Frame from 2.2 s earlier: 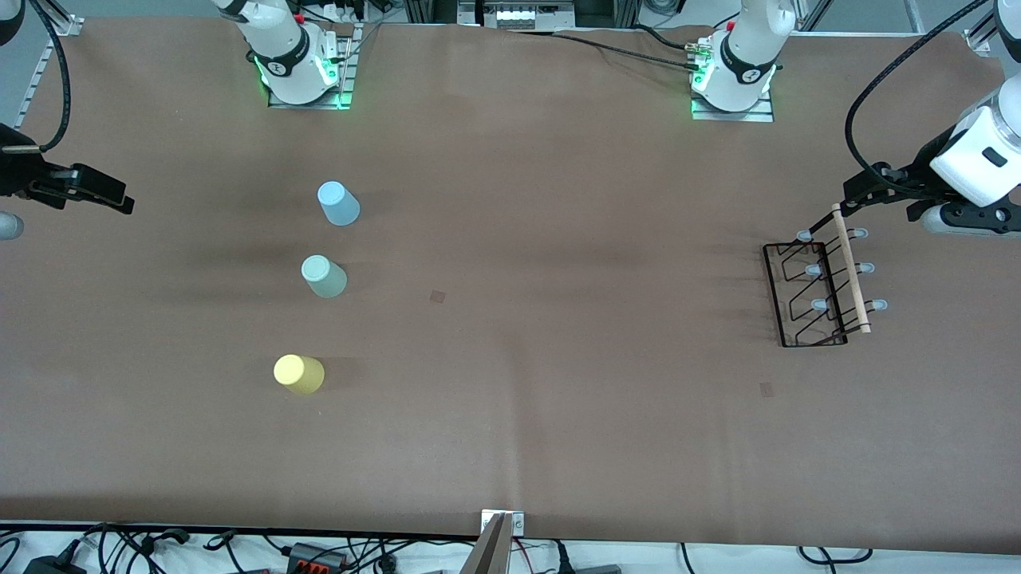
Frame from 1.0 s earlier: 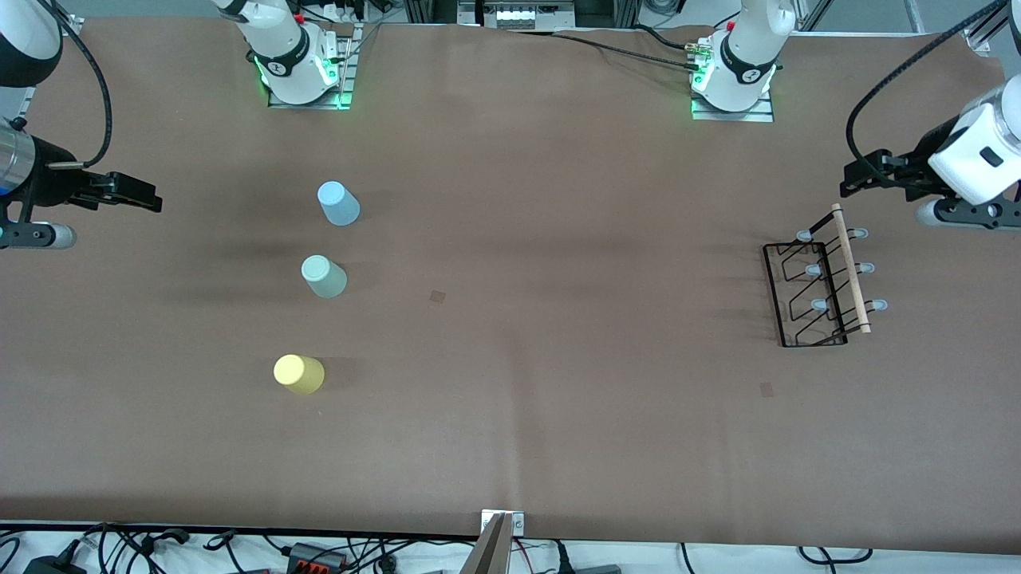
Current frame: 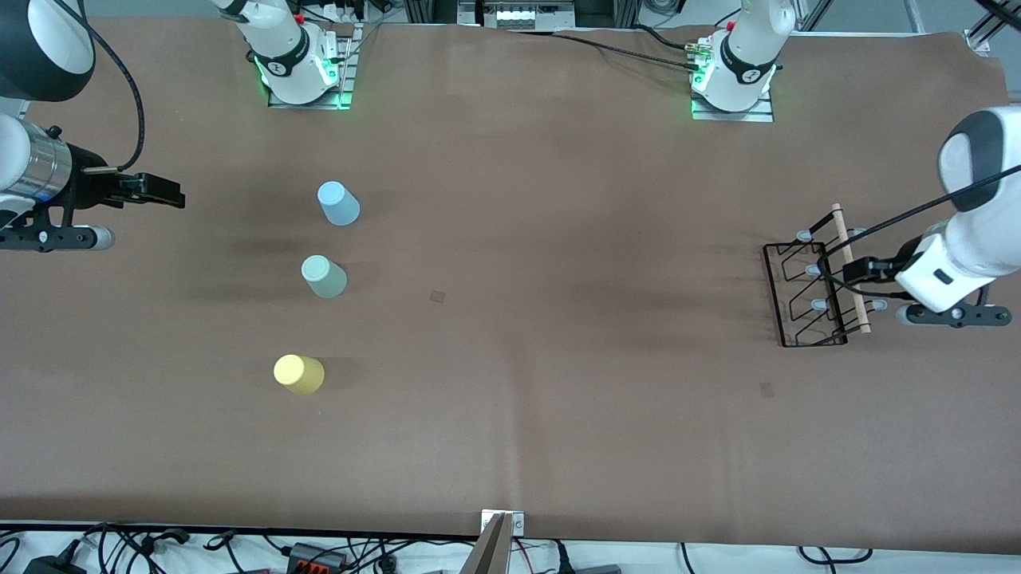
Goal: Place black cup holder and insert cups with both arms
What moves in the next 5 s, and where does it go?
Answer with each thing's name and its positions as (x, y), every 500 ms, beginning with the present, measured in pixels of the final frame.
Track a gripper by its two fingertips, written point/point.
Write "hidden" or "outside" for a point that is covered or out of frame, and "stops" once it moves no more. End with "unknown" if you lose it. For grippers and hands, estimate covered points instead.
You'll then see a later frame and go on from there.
black wire cup holder with wooden handle: (818, 285) (818, 285) (818, 285) (795, 289) (741, 296) (660, 295) (579, 285) (551, 279) stops
robot's left gripper: (849, 281)/(906, 282) (840, 284)/(889, 286) (836, 272)/(863, 274) (843, 266)/(852, 266) (816, 280)/(825, 281) (658, 275)/(666, 276) (568, 258)/(576, 258) (543, 252)/(551, 252) (546, 265)/(567, 265) (563, 261)/(615, 255) (663, 262)/(724, 253)
robot's right gripper: (124, 202)/(180, 202) (142, 209)/(197, 207) (148, 207)/(203, 204) (165, 218)/(219, 215) (187, 229)/(237, 228) (238, 246)/(285, 248) (266, 271)/(310, 272) (290, 275)/(332, 276) (301, 275)/(342, 275) (303, 269)/(343, 269) (304, 272)/(333, 272)

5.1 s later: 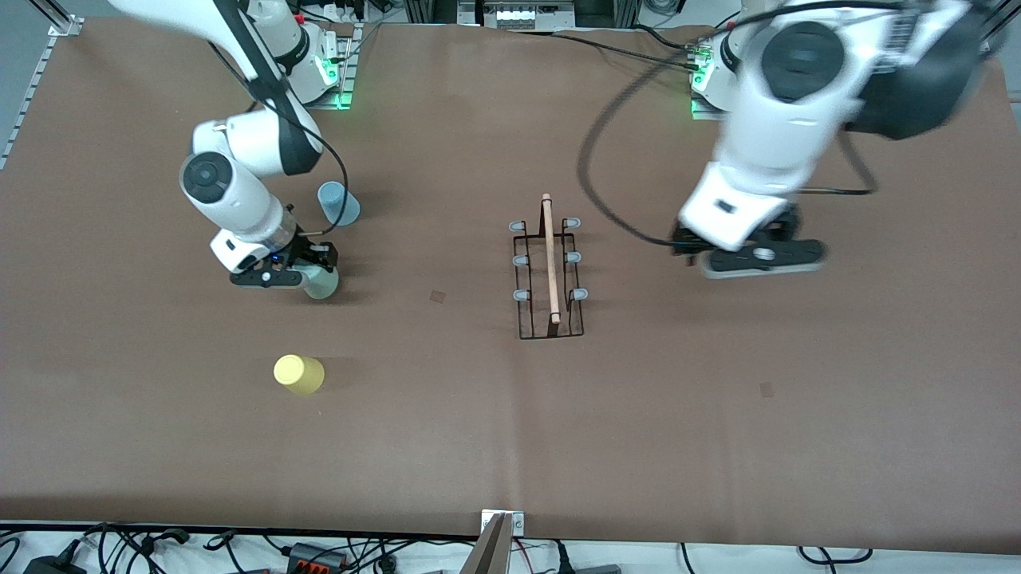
pale green cup: (316, 279) (366, 250) (431, 236) (506, 233) (513, 230) (517, 234) stops
robot's left gripper: (690, 259)/(753, 253) (769, 255)/(834, 261) (803, 252)/(863, 263) (822, 181)/(880, 191) (842, 209)/(903, 212) (863, 227)/(927, 229) (853, 221)/(914, 224) (851, 213)/(913, 215) stops
robot's right gripper: (299, 269)/(329, 269) (323, 232)/(356, 241) (439, 211)/(469, 226) (498, 213)/(526, 229) (503, 210)/(532, 226) (481, 201)/(521, 224) (316, 239)/(367, 257) (230, 302)/(282, 308) (242, 337)/(291, 338) (248, 359)/(295, 358) (263, 367)/(309, 366)

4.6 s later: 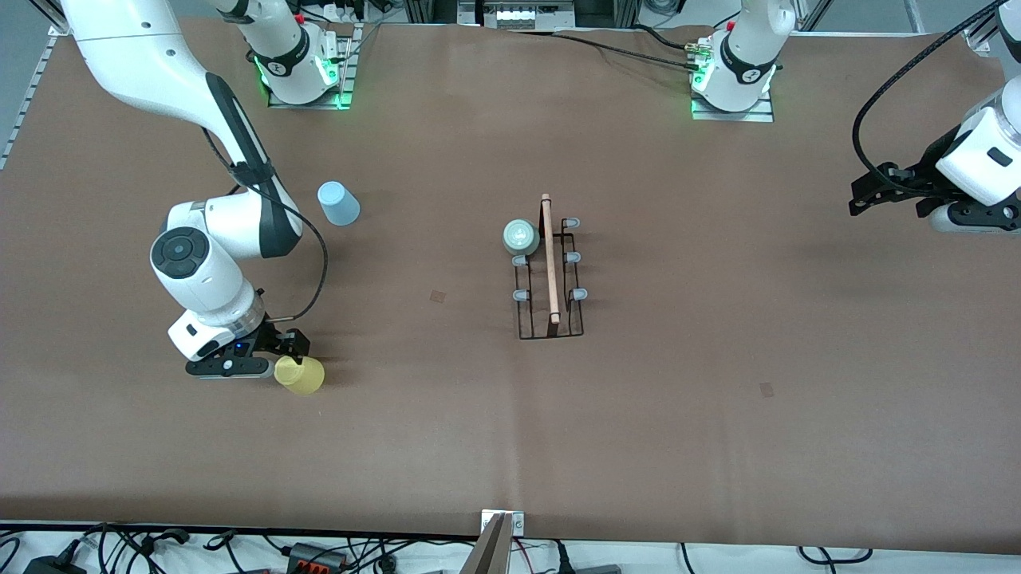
yellow cup: (298, 373) (298, 373) (298, 373) (301, 366) (330, 321) (418, 281) (484, 272) (513, 286) (519, 297) stops
robot's right gripper: (251, 361)/(297, 361) (264, 368)/(310, 367) (269, 370)/(313, 369) (275, 364)/(307, 364) (298, 312)/(333, 316) (396, 266)/(429, 275) (470, 254)/(503, 263) (496, 280)/(529, 288) (502, 281)/(534, 290) (479, 288)/(526, 302) (317, 292)/(372, 307)

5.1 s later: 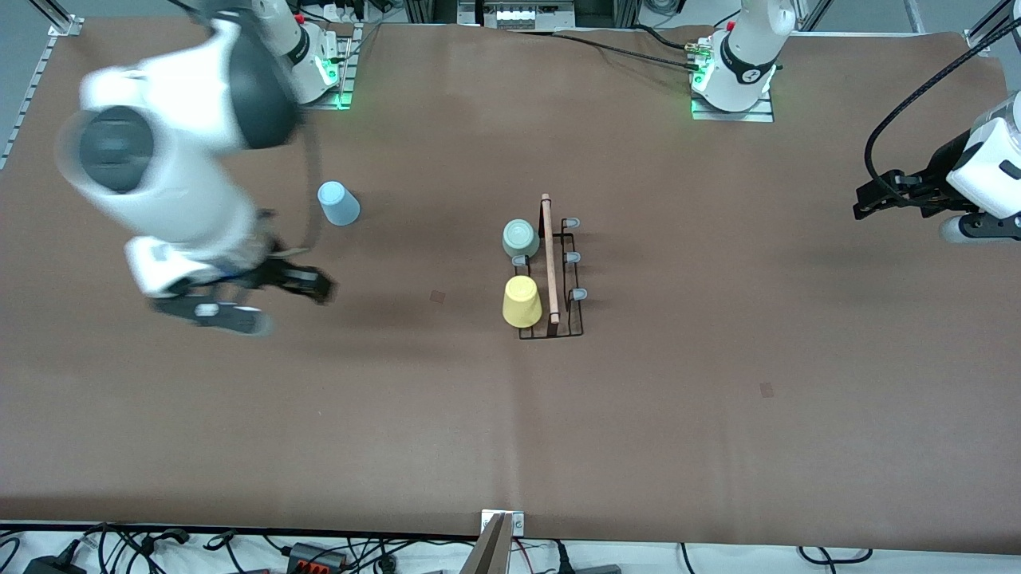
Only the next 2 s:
robot's right gripper: (265, 285)/(322, 299) (63, 253)/(124, 263) (45, 205)/(105, 215) (83, 207)/(145, 213) (77, 207)/(139, 214)

